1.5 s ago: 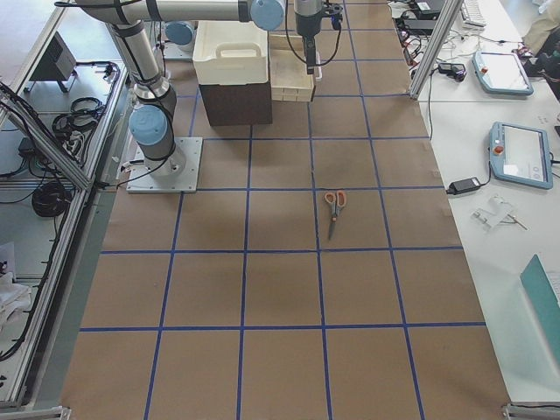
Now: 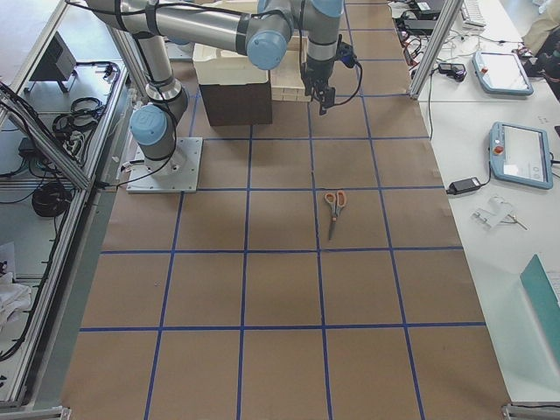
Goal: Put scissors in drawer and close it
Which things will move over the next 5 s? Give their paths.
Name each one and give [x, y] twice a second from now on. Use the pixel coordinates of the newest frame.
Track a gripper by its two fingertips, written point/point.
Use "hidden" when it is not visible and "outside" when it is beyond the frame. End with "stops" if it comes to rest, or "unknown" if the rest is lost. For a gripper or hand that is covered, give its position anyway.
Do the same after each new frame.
orange-handled scissors: [334, 211] [334, 211] [334, 211] [334, 211] [334, 211] [335, 211] [336, 210] [340, 207] [337, 168] [331, 123] [322, 92]
robot's right gripper: [309, 96]/[322, 114] [315, 154]/[337, 170] [324, 195]/[349, 202] [329, 213]/[354, 216] [329, 213]/[352, 215] [327, 212]/[348, 214] [333, 213]/[341, 213] [336, 211]/[344, 211] [342, 182]/[351, 182] [332, 128]/[342, 127] [314, 85]/[323, 83]

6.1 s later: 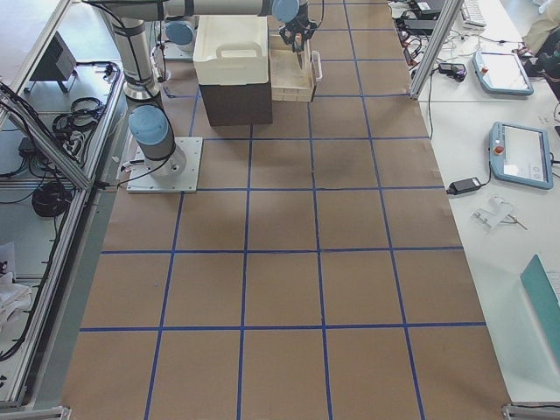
orange-handled scissors: [298, 45] [296, 54] [293, 63] stops
robot's right gripper: [293, 51]/[301, 50] [291, 59]/[298, 59] [290, 63]/[297, 62] [291, 63]/[299, 62] [286, 57]/[308, 55] [299, 47]/[322, 45] [311, 47]/[334, 51] [308, 42]/[320, 55] [304, 31]/[311, 48] [299, 35]/[305, 53] [296, 41]/[301, 58]

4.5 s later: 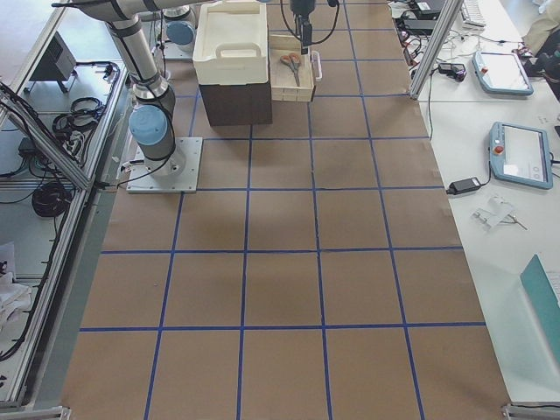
robot's left gripper: outside outside outside/[321, 2] [327, 17]/[331, 29] [329, 41]/[333, 53] [325, 55]/[331, 67] [318, 56]/[325, 69] [316, 55]/[322, 67] [313, 52]/[320, 64] [309, 49]/[317, 62] [313, 47]/[321, 60]

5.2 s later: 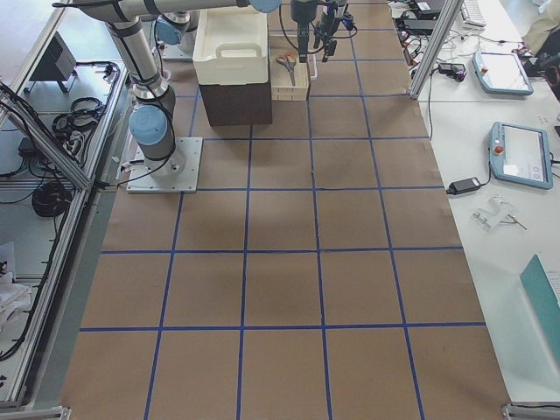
orange-handled scissors: [288, 66] [287, 66] [286, 66] [281, 66] [275, 66] [269, 66] hidden hidden hidden hidden hidden
wooden drawer with white handle: [288, 67] [286, 67] [285, 67] [280, 67] [275, 67] [268, 66] [263, 66] [260, 66] [257, 66] stops
robot's left gripper: [314, 49]/[322, 62] [311, 54]/[319, 67] [306, 51]/[314, 64] [301, 49]/[309, 63] [295, 47]/[302, 62] [289, 47]/[296, 62] [284, 47]/[291, 62] [282, 48]/[288, 64] [279, 46]/[285, 62] stops

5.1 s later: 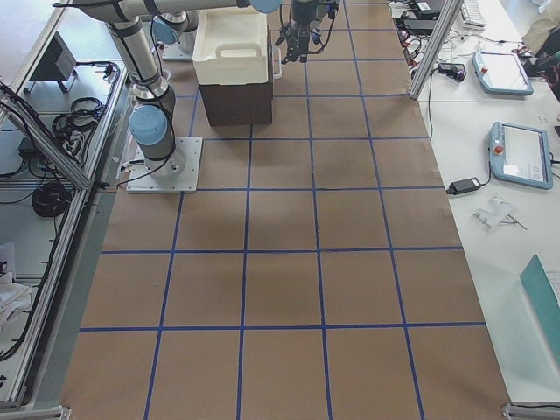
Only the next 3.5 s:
robot's left gripper: [275, 46]/[281, 63] [274, 45]/[280, 62] [277, 42]/[283, 59] [298, 28]/[306, 42] outside/[322, 11] outside outside outside

